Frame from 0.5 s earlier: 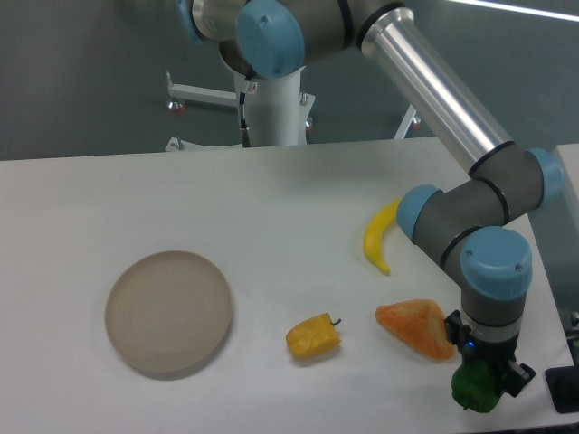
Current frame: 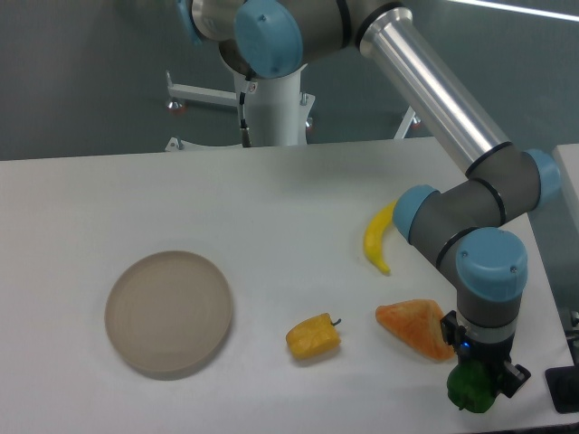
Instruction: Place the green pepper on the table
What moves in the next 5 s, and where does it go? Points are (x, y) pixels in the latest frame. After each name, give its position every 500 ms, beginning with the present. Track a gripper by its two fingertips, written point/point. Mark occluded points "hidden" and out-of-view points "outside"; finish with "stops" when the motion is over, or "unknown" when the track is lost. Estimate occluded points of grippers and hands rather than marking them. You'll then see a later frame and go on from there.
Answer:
green pepper: (473, 385) (414, 336) (354, 286) (296, 236) (269, 217) (262, 231) (263, 242) (265, 245) stops
gripper: (492, 387)/(472, 370) (468, 355)/(448, 339) (388, 291)/(367, 278) (304, 228)/(285, 218) (281, 214)/(266, 202) (274, 235)/(257, 227) (276, 242)/(259, 234) (278, 245)/(260, 236) (288, 249)/(254, 233) (294, 249)/(253, 229) (321, 244)/(278, 227)

